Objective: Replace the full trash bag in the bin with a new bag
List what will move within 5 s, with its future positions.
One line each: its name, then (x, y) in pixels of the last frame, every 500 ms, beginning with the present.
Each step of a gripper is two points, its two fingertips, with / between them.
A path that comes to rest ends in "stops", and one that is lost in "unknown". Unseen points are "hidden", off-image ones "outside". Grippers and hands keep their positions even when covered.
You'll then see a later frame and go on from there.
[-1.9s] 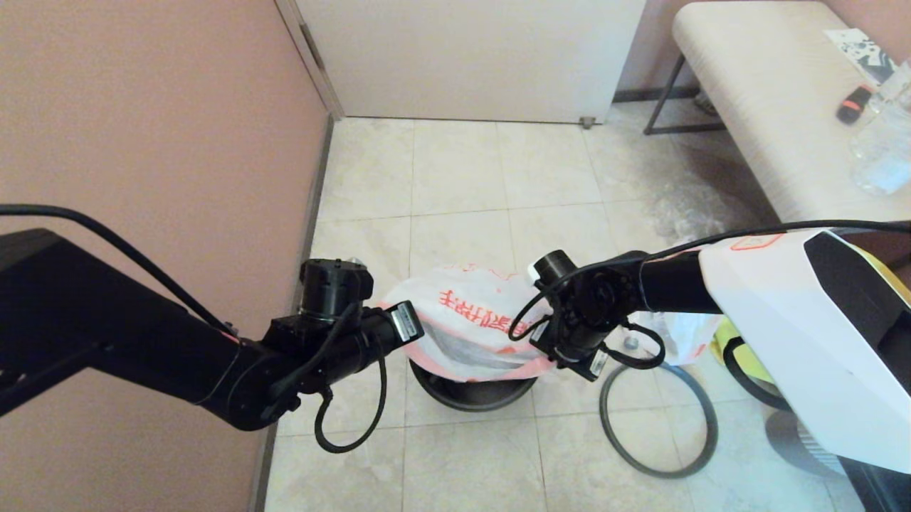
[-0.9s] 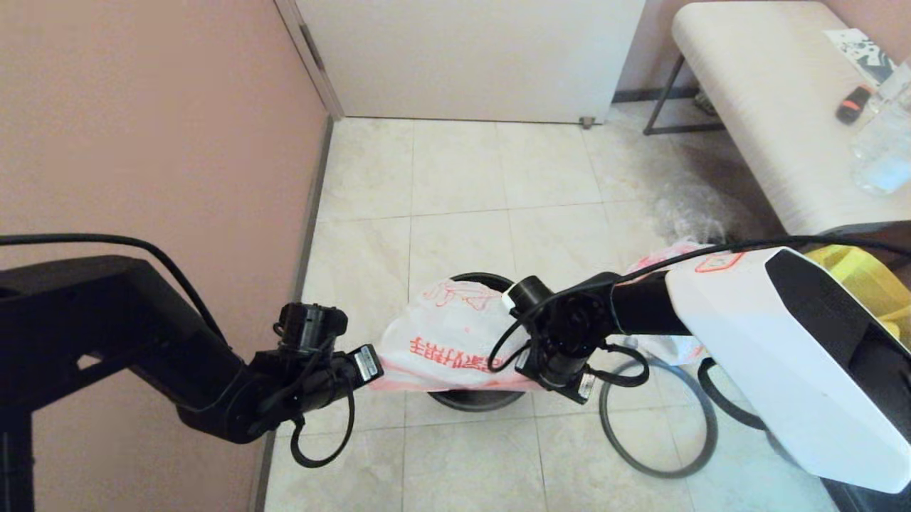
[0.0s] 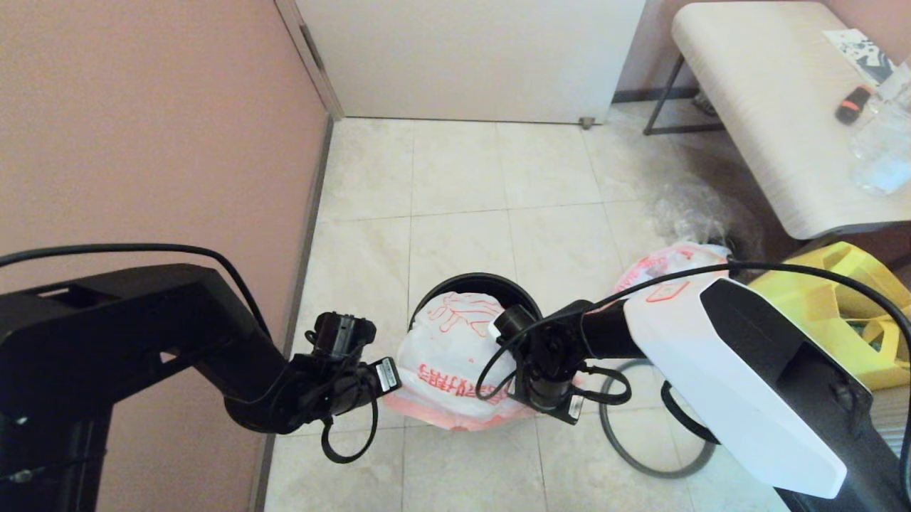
white plastic bag with red print: (458, 364) (462, 351) (465, 346) stops
robot's left gripper: (385, 381)/(386, 381) (389, 367)/(390, 367) (391, 361)/(392, 360) (392, 350)/(392, 350) (389, 349)/(389, 348) (391, 352)/(391, 351) (379, 364)/(406, 348) (378, 373)/(419, 353) (370, 389)/(418, 364) (373, 390)/(411, 370) (400, 389)/(401, 389)
robot's right gripper: (541, 405)/(542, 406) (549, 384)/(550, 384) (549, 372)/(550, 372) (551, 364)/(551, 364) (559, 358)/(560, 358) (558, 359)/(559, 359) (539, 364)/(573, 379) (520, 378)/(572, 396) (499, 350)/(554, 370) (513, 383)/(557, 395) (501, 397)/(502, 398)

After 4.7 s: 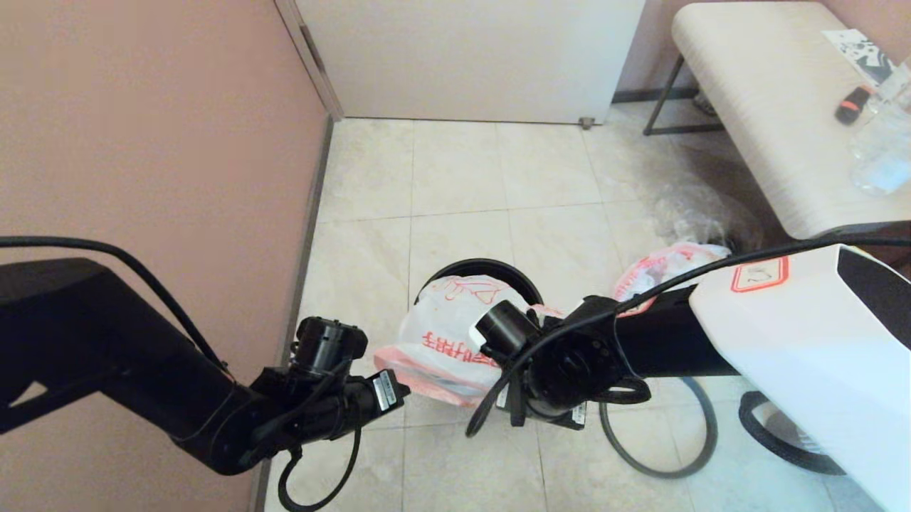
robot's left gripper: (381, 403)/(407, 391) (393, 385)/(393, 384) (391, 386)/(392, 386) (413, 375)/(414, 374) (420, 370)/(422, 369) (408, 367)/(437, 351) (404, 349)/(443, 329) (405, 350)/(441, 333) (420, 345)/(424, 343) (416, 343)/(421, 341) (411, 342)/(416, 340)
robot's right gripper: (521, 400)/(545, 406) (476, 390)/(477, 390) (470, 388)/(471, 388) (475, 354)/(476, 354) (486, 341)/(487, 341) (487, 335)/(488, 335) (489, 328)/(490, 329) (491, 325)/(492, 325) (491, 326)/(492, 326) (514, 381)/(515, 381) (530, 376)/(532, 376)

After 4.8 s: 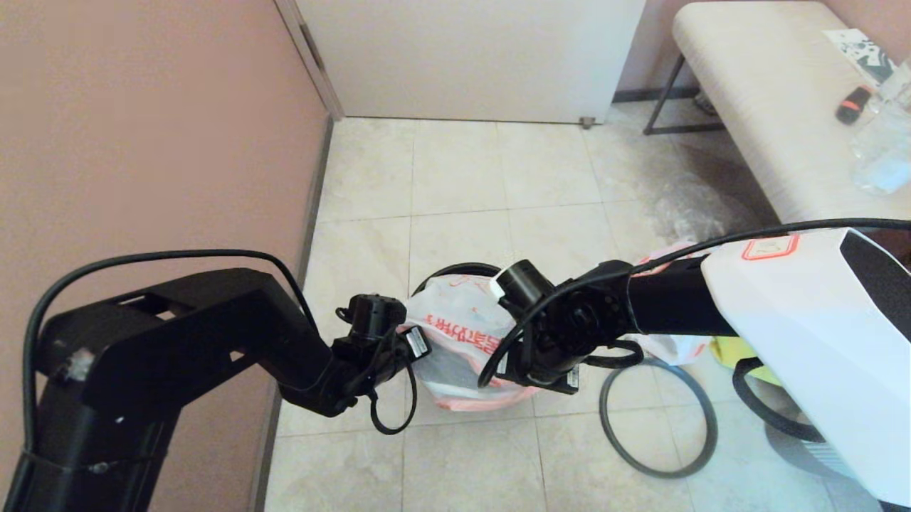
robot's left gripper: (413, 343)/(418, 341) (412, 342)/(417, 340) (411, 346)/(416, 343) (409, 346)/(414, 343) (407, 344)/(412, 342) (407, 344)/(412, 341) (406, 343)/(411, 341) (409, 347)/(414, 345) (416, 356)/(421, 354) (419, 360)/(424, 359) (420, 369)/(425, 367)
robot's right gripper: (521, 379)/(522, 379) (532, 378)/(533, 378) (532, 372)/(533, 372) (543, 373)/(545, 373) (547, 378)/(548, 379) (545, 385)/(546, 385) (544, 350)/(545, 351) (542, 321)/(542, 321) (542, 309)/(543, 309) stops

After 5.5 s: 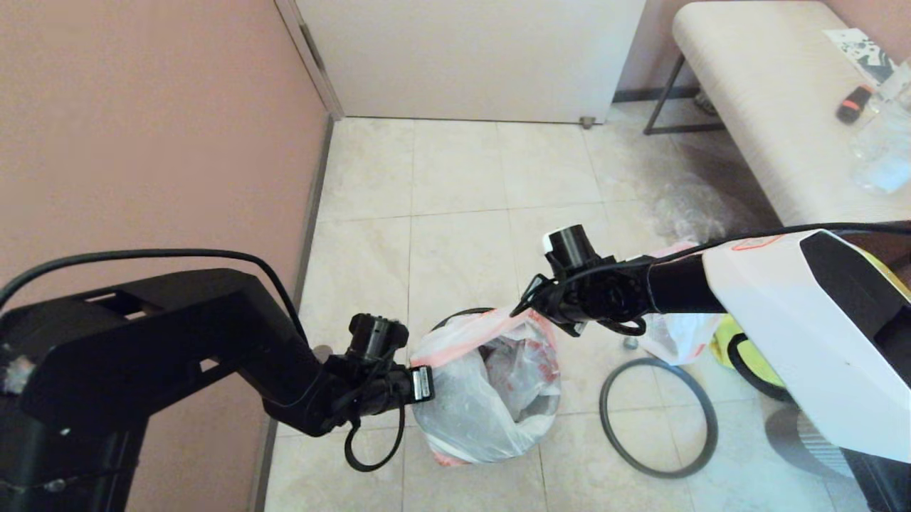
white plastic bag with red print: (485, 384) (492, 387) (500, 389) (505, 390) (506, 383) (506, 378) (505, 377) (506, 379) (508, 381) (511, 377) (510, 373)
black round trash bin: (484, 377) (491, 379) (500, 380) (503, 380) (505, 378) stops
robot's left gripper: (423, 385)/(428, 384) (428, 387)/(434, 387) (439, 385)/(444, 384) (444, 385)/(449, 384) (443, 379)/(448, 379) stops
robot's right gripper: (539, 306)/(540, 307) (526, 311)/(527, 311) (505, 310)/(506, 310) (501, 300)/(502, 301) (550, 291)/(551, 292) (532, 304)/(533, 305) (506, 334)/(507, 334) (488, 323)/(489, 324) (479, 315)/(480, 315) (473, 302)/(473, 302) (482, 285)/(483, 285)

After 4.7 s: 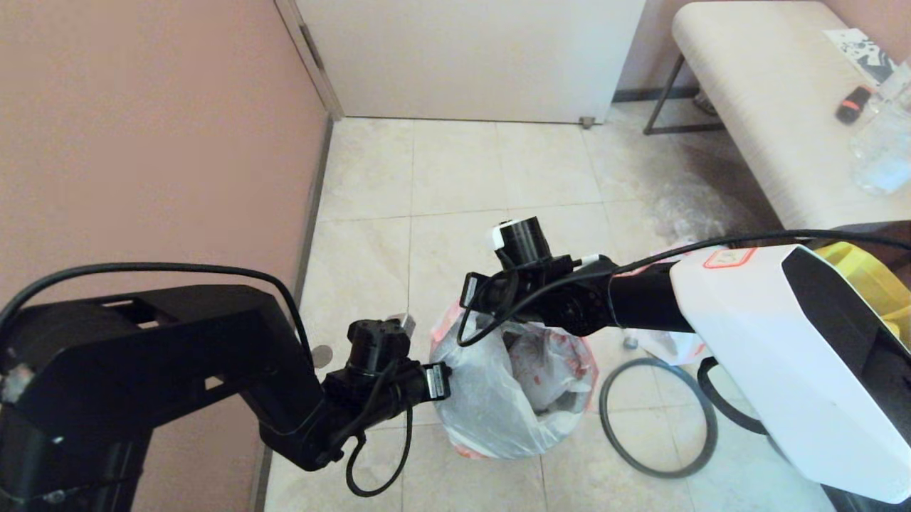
white plastic bag with red print: (512, 375) (508, 372) (499, 367) (491, 366) (490, 369) (490, 374) stops
black round trash bin: (511, 375) (507, 372) (498, 367) (491, 366) (490, 369) (490, 374) stops
robot's left gripper: (445, 372)/(450, 371) (442, 373)/(447, 372) (432, 356)/(437, 356) (428, 355)/(433, 355) (427, 356)/(432, 355) (430, 364)/(436, 364) (419, 365)/(444, 364) (402, 346)/(445, 351) (386, 289)/(393, 289) (357, 261)/(358, 261) (350, 234)/(351, 234)
robot's right gripper: (474, 296)/(475, 296) (493, 282)/(494, 282) (530, 287)/(531, 287) (549, 287)/(550, 288) (547, 299)/(548, 300) (542, 293)/(543, 293) (539, 295)/(540, 295) (534, 311)/(536, 311) (501, 332)/(502, 332) (487, 367)/(488, 367) (500, 373)/(501, 372)

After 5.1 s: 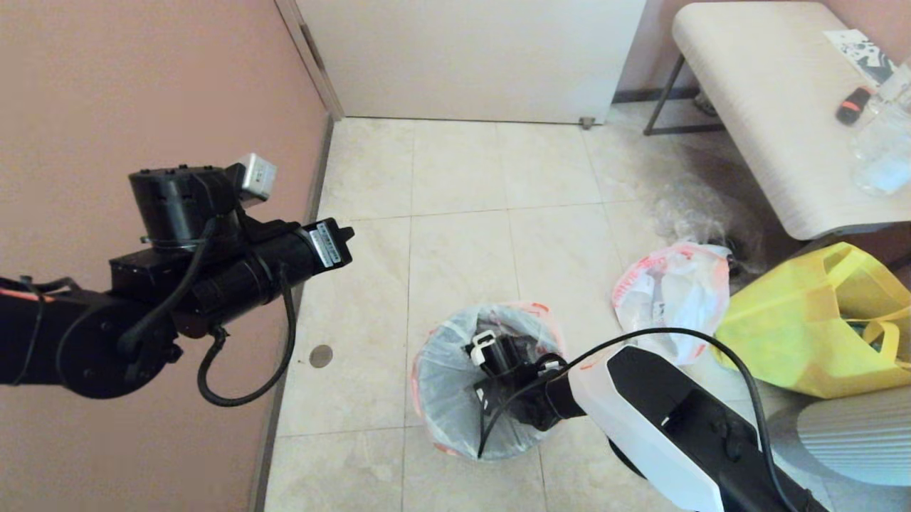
gray bin rim ring: (658, 418) (658, 418) (658, 418) (658, 418) (658, 418) (658, 418) (658, 418) (672, 422) (689, 426) (700, 428) (700, 428)
robot's left gripper: (351, 233)/(352, 233) (352, 230)/(353, 229) (388, 235)/(389, 235) (402, 239)/(403, 239) (440, 284)/(441, 284) (441, 292)/(443, 292) (442, 292)/(443, 292) (439, 287)/(440, 287) (430, 262)/(431, 262) (423, 249)/(424, 249) (434, 268)/(436, 268)
robot's right gripper: (499, 375)/(499, 374) (495, 374)/(496, 374) (602, 410)/(603, 410) (702, 401)/(703, 401) (726, 392)/(730, 391) (706, 401)/(737, 396) (708, 420)/(732, 416) (726, 433)/(728, 433) (758, 428)/(759, 428) (806, 401)/(807, 401) (776, 389)/(777, 389)

